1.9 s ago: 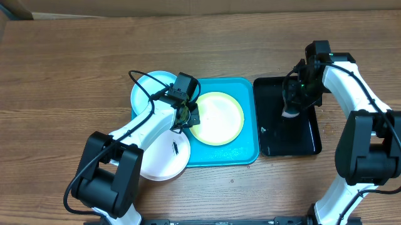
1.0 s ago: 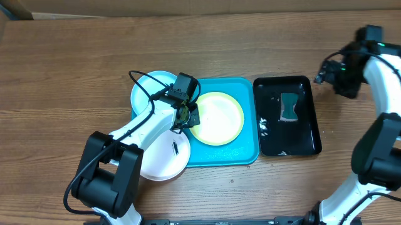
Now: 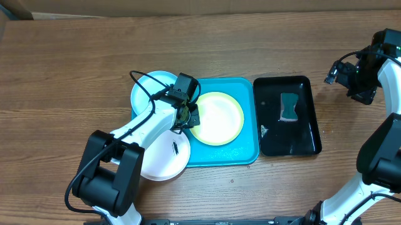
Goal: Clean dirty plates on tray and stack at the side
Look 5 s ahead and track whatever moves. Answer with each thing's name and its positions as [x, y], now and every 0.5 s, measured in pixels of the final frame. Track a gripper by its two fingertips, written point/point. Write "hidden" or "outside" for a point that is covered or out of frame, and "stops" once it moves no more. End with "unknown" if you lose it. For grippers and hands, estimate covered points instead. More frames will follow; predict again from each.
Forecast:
yellow plate: [217, 119] [217, 117] [225, 93] [257, 87] [278, 89] [290, 94] [294, 101] [289, 108] [251, 71] [107, 68] [104, 84]
robot's left gripper: [187, 122]/[188, 122] [188, 116]/[188, 116] [190, 89]/[190, 89] [229, 82]/[229, 82] [253, 82]/[253, 82] [273, 81]/[273, 82] [281, 82]/[281, 82] [266, 93]/[266, 93] [211, 65]/[211, 65] [78, 89]/[78, 89] [60, 114]/[60, 114]

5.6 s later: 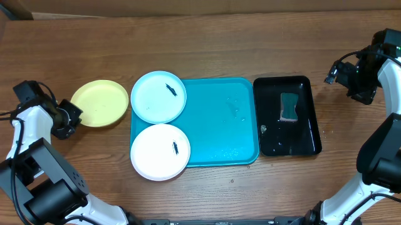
light blue plate: [159, 97] [159, 97] [159, 97] [159, 97] [159, 97] [159, 97] [166, 97] [188, 100] [202, 103] [211, 108] [211, 114]
robot's left gripper: [76, 121]/[76, 121] [76, 126]/[86, 113] [101, 90]/[103, 89] [123, 86]/[131, 83] [123, 92]/[130, 90] [128, 99]/[134, 98] [135, 101]/[140, 100] [164, 106]/[169, 106] [182, 113]/[188, 113] [180, 117]/[183, 117] [182, 117]/[182, 117]

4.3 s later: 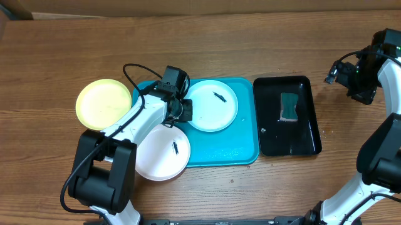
light blue plate: [211, 106] [211, 112] [211, 117] stops
robot's right gripper: [325, 84]/[352, 97] [325, 84]/[352, 97] [320, 76]/[345, 91] [284, 93]/[309, 103] [277, 106]/[307, 109] [272, 109]/[299, 111] [277, 117]/[298, 119] [275, 108]/[300, 110] [278, 111]/[296, 113] [281, 112]/[292, 113] [285, 113]/[289, 113]

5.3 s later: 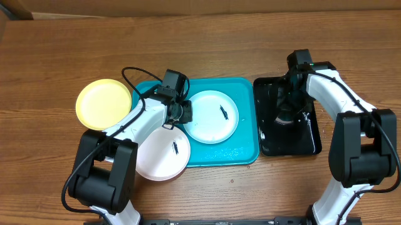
green and pink sponge: [286, 111] [286, 109] [280, 109] [284, 108] [274, 99] [264, 89] [253, 85] [239, 94] [225, 102] [226, 102] [221, 106]
robot's right gripper: [286, 112]/[287, 112] [286, 108]/[286, 108] [281, 110]/[281, 110] [284, 110]/[284, 110] [282, 103]/[282, 103] [279, 95]/[279, 95] [237, 86]/[237, 86] [222, 102]/[222, 102] [229, 100]/[229, 100] [227, 104]/[227, 104] [223, 108]/[223, 108]

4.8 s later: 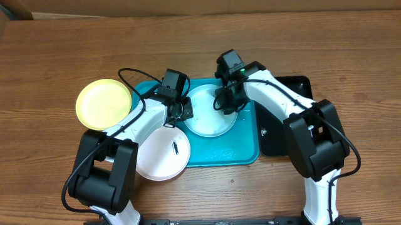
green and pink sponge: [227, 102] [211, 116] [226, 86] [242, 84] [219, 100] [206, 108] [203, 106] [198, 107] [195, 106] [194, 109] [194, 114]
robot's right gripper: [226, 106]/[226, 106] [208, 121]/[208, 121] [231, 88]/[231, 88] [261, 85]/[261, 85] [217, 101]/[217, 101] [206, 111]/[206, 111] [204, 107]/[204, 107] [198, 110]/[198, 110] [194, 108]/[194, 108] [193, 111]/[193, 111] [197, 116]/[197, 116]

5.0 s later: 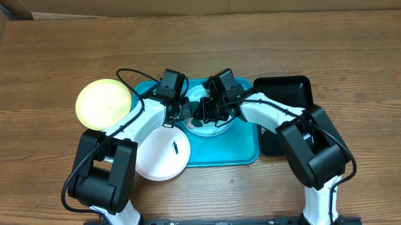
light blue plate: [208, 110] [208, 110] [208, 110] [208, 103] [208, 94] [211, 88] [213, 77] [229, 71] [260, 74] [272, 74] [276, 74]
green and pink sponge: [194, 114] [217, 98] [256, 95] [303, 100] [304, 104] [291, 108] [292, 109] [305, 107] [325, 104] stops
robot's left gripper: [179, 113]/[180, 113] [180, 112]/[180, 112] [180, 112]/[180, 112] [179, 100]/[180, 100] [181, 91]/[181, 91] [183, 84]/[183, 84] [184, 72]/[184, 72] [193, 63]/[193, 63] [234, 67]/[234, 67] [245, 64]/[245, 64] [249, 65]/[249, 65]
robot's right gripper: [197, 116]/[197, 116] [219, 99]/[219, 99] [261, 98]/[261, 98] [307, 102]/[307, 102] [305, 107]/[305, 107] [292, 109]/[292, 109] [295, 109]/[295, 109] [304, 99]/[305, 99] [344, 90]/[351, 93] [339, 88]/[367, 100] [328, 97]/[349, 107]

